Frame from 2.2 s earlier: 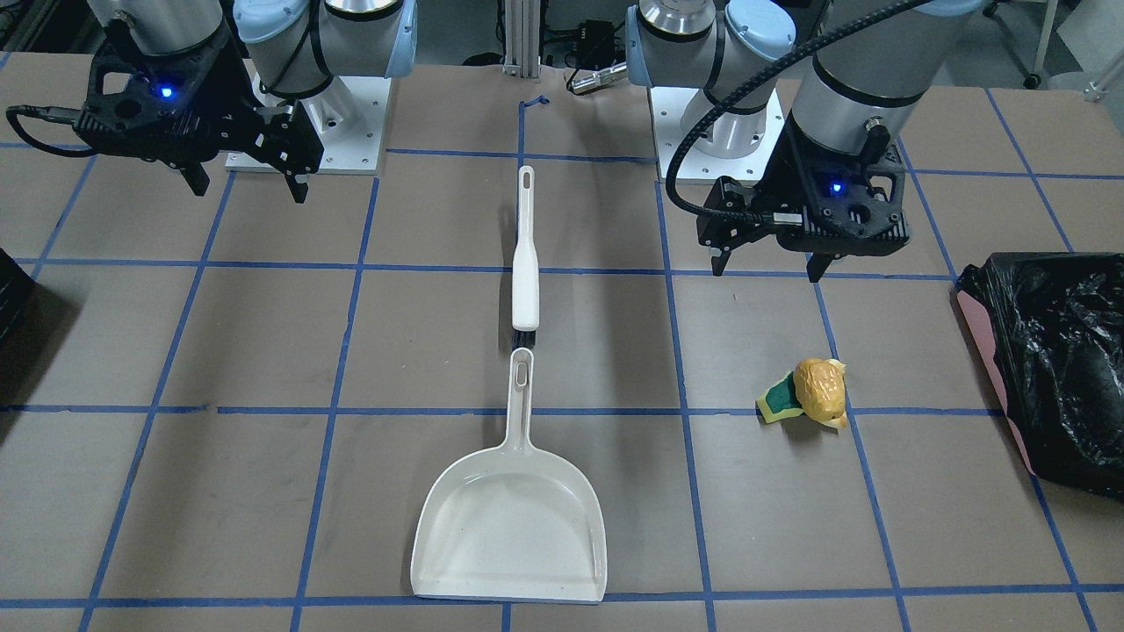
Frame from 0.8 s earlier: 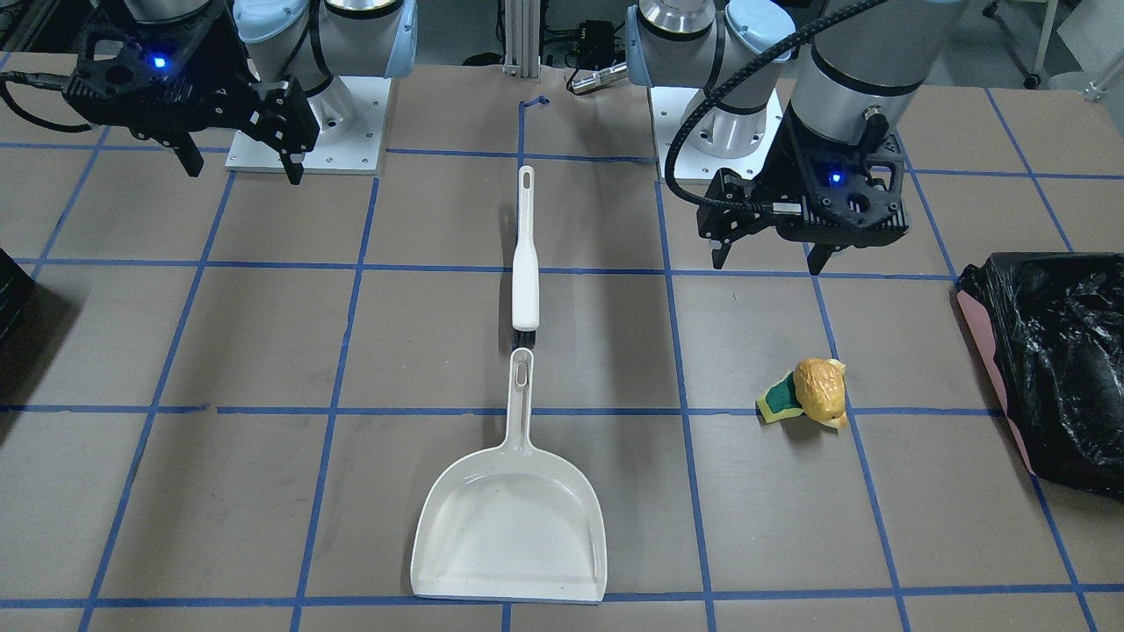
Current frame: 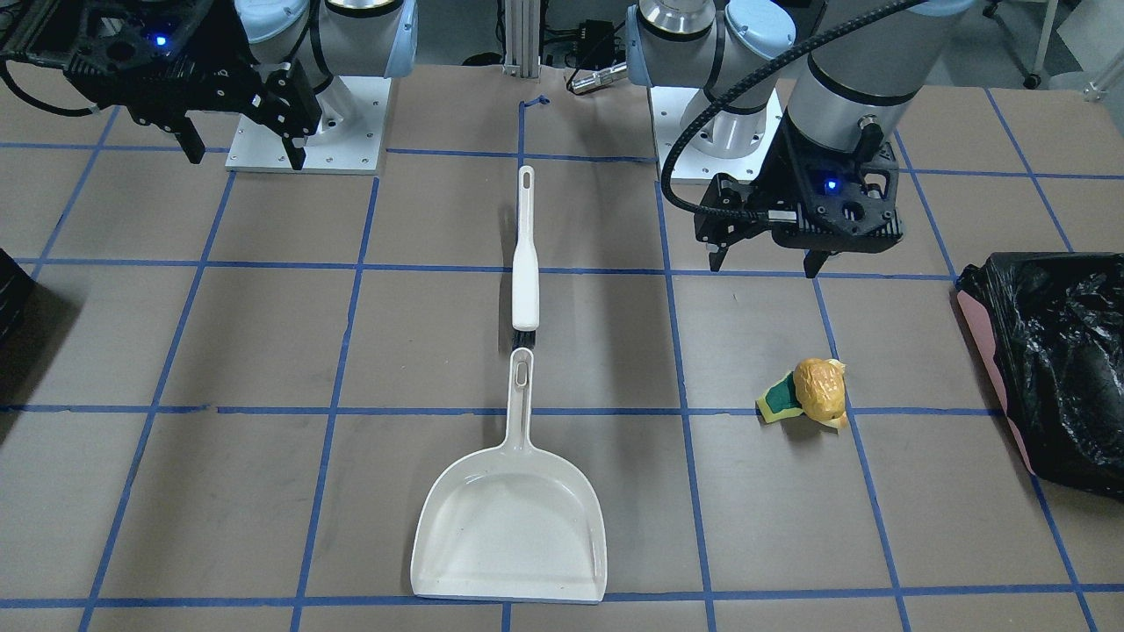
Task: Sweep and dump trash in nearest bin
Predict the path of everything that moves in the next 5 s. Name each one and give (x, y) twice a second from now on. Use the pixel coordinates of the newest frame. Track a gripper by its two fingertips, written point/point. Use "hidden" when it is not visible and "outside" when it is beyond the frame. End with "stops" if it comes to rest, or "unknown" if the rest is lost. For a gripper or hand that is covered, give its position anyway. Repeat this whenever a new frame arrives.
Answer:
white dustpan: (511, 506) (511, 506) (511, 506) (511, 506) (511, 506) (511, 506) (511, 506) (510, 510) (597, 464) (714, 402) (804, 364)
robot's left gripper: (801, 274)/(715, 268) (795, 286)/(711, 281) (758, 363)/(678, 353) (690, 468)/(610, 454) (587, 497)/(512, 486) (561, 429)/(494, 419) (543, 409)/(496, 402) (533, 400)/(509, 397) (599, 396)/(575, 388) (763, 315)/(737, 300) (961, 247)/(938, 225)
robot's right gripper: (295, 164)/(201, 157) (295, 188)/(202, 181) (296, 197)/(202, 190) (297, 193)/(203, 188) (304, 198)/(213, 194) (308, 200)/(220, 196) (315, 192)/(227, 191) (317, 191)/(230, 190) (387, 182)/(308, 182) (461, 170)/(397, 172) (505, 182)/(448, 182)

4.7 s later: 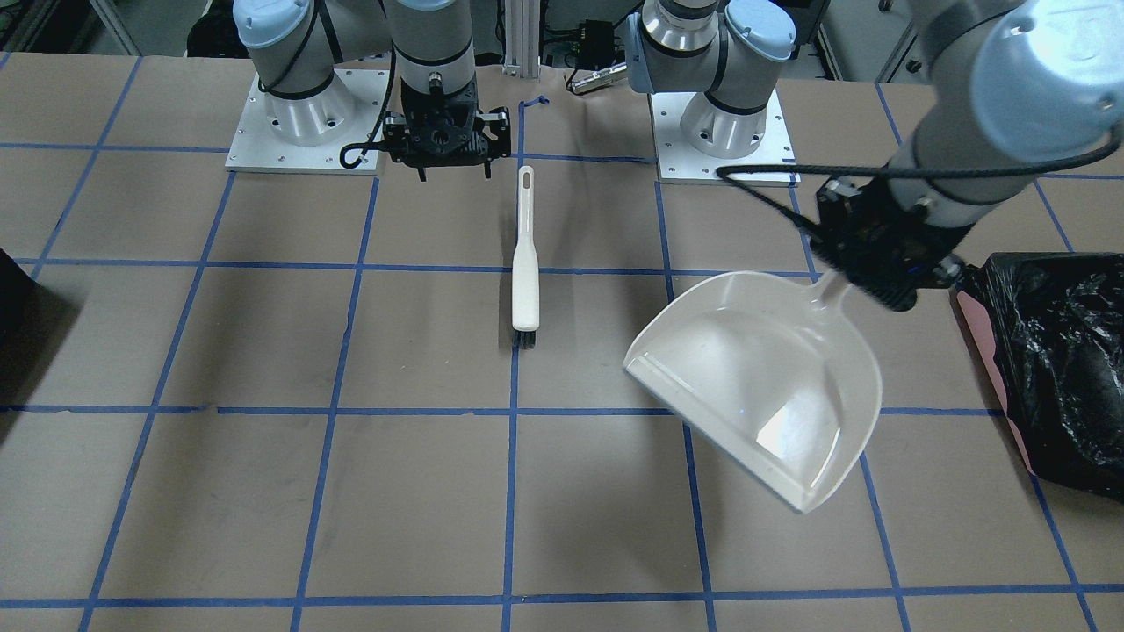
white dustpan: (769, 372) (836, 357) (903, 342) (952, 331) (934, 335) (935, 339) (940, 343) (942, 348) (937, 356) (932, 364) (927, 369)
white hand brush: (525, 263) (525, 263) (525, 263) (525, 263) (525, 263) (523, 264) (520, 266) (531, 274) (571, 296) (612, 319) (657, 334)
robot's left gripper: (860, 275)/(836, 256) (1028, 240)/(1009, 217) (1092, 288)/(1077, 263) (1063, 317)/(1052, 295) (1030, 320)/(1020, 300) (1031, 333)/(1022, 313) (1049, 345)/(1041, 324) (1047, 353)/(1041, 332) (1057, 359)/(1050, 338) (1052, 361)/(1045, 339) (1036, 368)/(1029, 347)
robot's right gripper: (485, 175)/(426, 177) (521, 191)/(465, 187) (538, 201)/(487, 194) (537, 207)/(488, 200) (543, 207)/(497, 202) (535, 209)/(507, 206) (533, 207)/(514, 205) (538, 208)/(521, 206) (580, 216)/(562, 214) (622, 250)/(604, 248) (678, 270)/(660, 268)

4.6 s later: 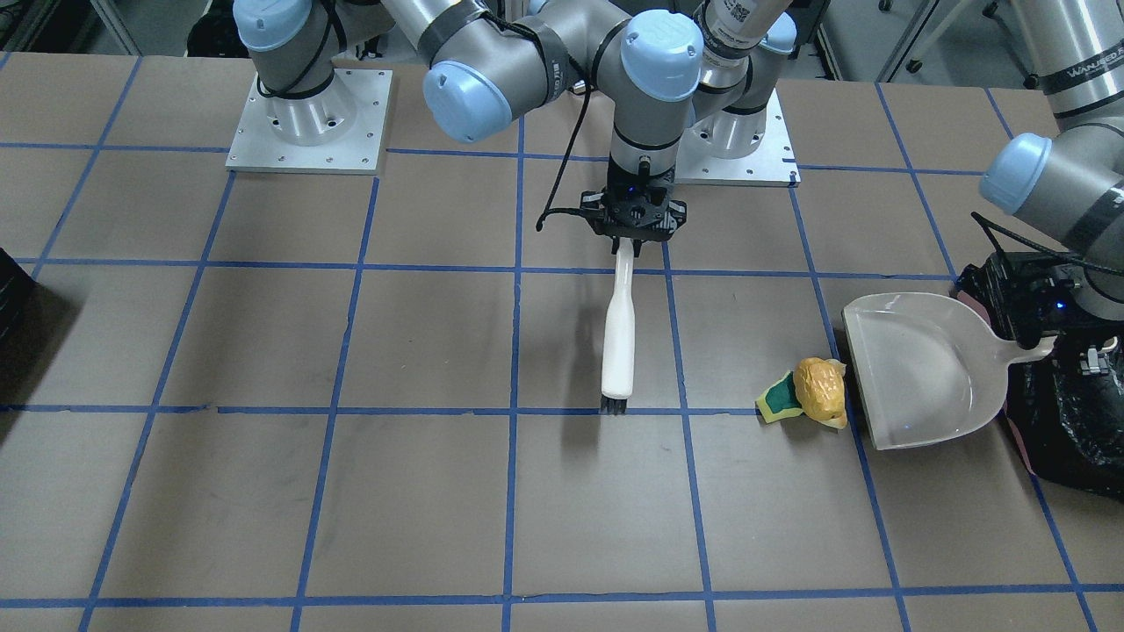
white dustpan: (931, 365) (926, 370) (921, 375) (915, 381) stops
white hand brush: (620, 323) (666, 337) (713, 351) (759, 364) (783, 350) (809, 345) (837, 341) (864, 338) (832, 344) (784, 352) (777, 338)
green and yellow sponge: (782, 400) (784, 400) (787, 399) (790, 399) (812, 387) (836, 377) (860, 368) (885, 359) (858, 366) (818, 377) (818, 377)
yellow-brown potato: (818, 390) (818, 390) (818, 390) (818, 390) (836, 378) (861, 374) (887, 371) (914, 369) (897, 381) (869, 397) (868, 395)
small croissant: (831, 395) (831, 395) (831, 395) (831, 395) (851, 386) (871, 377) (890, 369) (909, 360) stops
robot's left gripper: (1048, 362)/(1040, 341) (1035, 370)/(1028, 349) (1030, 373)/(1023, 352) (1025, 375)/(1017, 355) stops
robot's right gripper: (632, 255)/(614, 252) (690, 274)/(672, 271) (738, 285)/(721, 283) (765, 301)/(748, 300) (778, 293)/(761, 293) (812, 288)/(794, 289) (841, 292)/(823, 293) (866, 277)/(847, 279) (846, 268)/(827, 269) (785, 276)/(766, 277) (772, 270)/(754, 271)

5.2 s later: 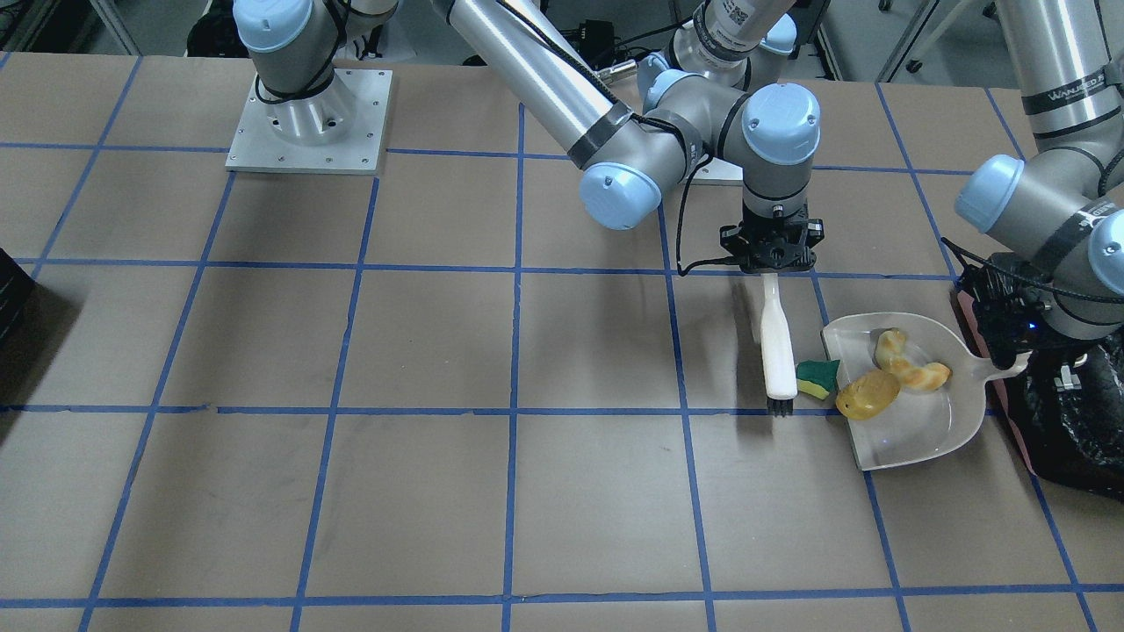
white dustpan: (913, 386) (913, 386) (913, 386) (913, 386) (913, 386) (913, 386) (912, 387) (909, 388) (907, 390) (938, 372) (973, 352)
white hand brush: (775, 334) (803, 328) (831, 322) (859, 316) (869, 297) (878, 277) (870, 276) (838, 300) (807, 325) (673, 345) (531, 366)
green and yellow sponge: (818, 377) (841, 379) (864, 380) (887, 381) (877, 377) (864, 373) (856, 371) (853, 372) (850, 374) (889, 357) (932, 339)
yellow-brown potato: (868, 395) (879, 404) (890, 413) (902, 422) (902, 423) (901, 423) (900, 424) (898, 426) (896, 428) (946, 409) (1001, 388)
small croissant: (908, 362) (908, 362) (908, 362) (908, 362) (908, 362) (908, 363) (907, 364) (904, 364) (901, 365) (926, 346) (952, 324)
robot's left gripper: (1021, 378)/(1012, 358) (1020, 378)/(1012, 357) (1020, 378)/(1012, 357) (1020, 378)/(1012, 357) (1020, 378)/(1012, 357) (1020, 378)/(1012, 357) (1019, 378)/(1011, 357) (1019, 378)/(1011, 357) (1012, 381)/(1003, 361) (1006, 376)/(996, 356) (1040, 347)/(1028, 326)
robot's right gripper: (777, 269)/(759, 270) (814, 282)/(796, 283) (840, 281)/(822, 281) (863, 260)/(844, 261) (863, 243)/(845, 244) (873, 213)/(854, 215) (887, 193)/(868, 195) (884, 187)/(864, 190) (814, 234)/(793, 236) (706, 305)/(684, 306) (533, 309)/(513, 308)

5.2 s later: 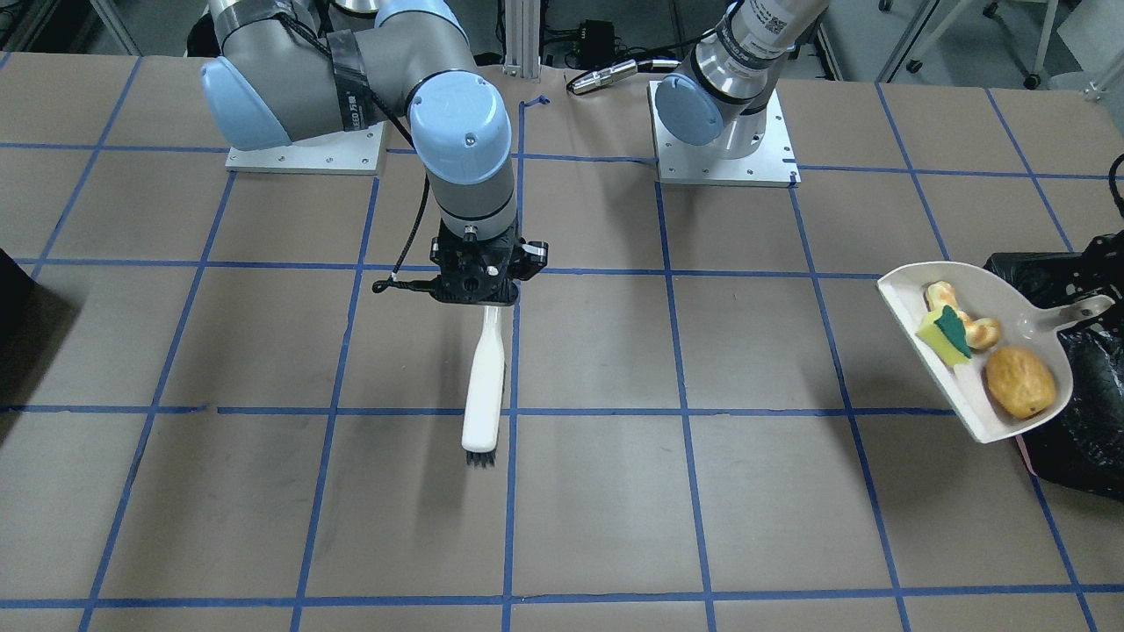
white dustpan: (983, 346) (1037, 320) (1090, 294) (1116, 286) (1113, 297) (1110, 307) (1109, 315) (1107, 322) (1094, 347) (1033, 445) (952, 517)
white hand brush: (486, 372) (496, 341) (506, 311) (513, 292) (517, 287) (522, 281) stops
green and yellow sponge: (945, 334) hidden hidden hidden hidden (1071, 372) (1071, 372) (1071, 372) (1071, 372) hidden hidden
yellow-brown potato: (1019, 381) hidden hidden hidden hidden (1084, 418) stops
robot's left gripper: (1063, 332)/(1050, 312) outside/(1117, 280) outside outside outside outside outside outside outside outside/(1093, 344) (967, 398)/(937, 392)
robot's right gripper: (509, 290)/(489, 289) (485, 259)/(467, 258) (519, 238)/(502, 237) (523, 235)/(506, 235) (529, 229)/(513, 229) (531, 221)/(514, 220) (529, 219)/(513, 217) (534, 218)/(517, 217) (538, 219)/(518, 218) (554, 222)/(517, 220) (546, 228)/(491, 229)

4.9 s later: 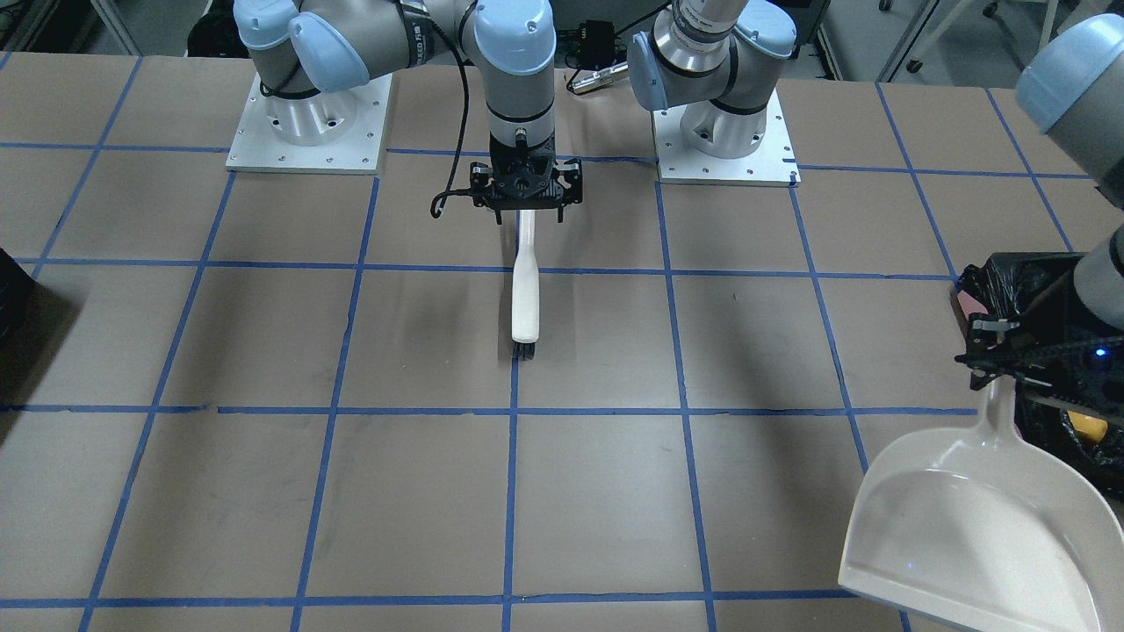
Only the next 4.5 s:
white dustpan: (987, 518) (846, 516) (705, 514) (583, 509) (531, 495) (508, 493) (509, 501) stops
robot's left gripper: (1003, 393)/(971, 384) (848, 414)/(821, 412) (708, 413)/(682, 409) (598, 393)/(573, 389) (545, 383)/(522, 378) (542, 387)/(519, 383) (537, 398)/(514, 395) (544, 400)/(507, 396) (577, 367)/(506, 361) (622, 255)/(548, 251)
robot's right gripper: (553, 224)/(504, 224) (509, 242)/(443, 242) (457, 208)/(376, 209) (414, 186)/(327, 186) (387, 189)/(302, 190) (388, 190)/(303, 194) (366, 201)/(280, 202) (332, 207)/(245, 207) (327, 213)/(238, 216) (325, 217)/(235, 221)

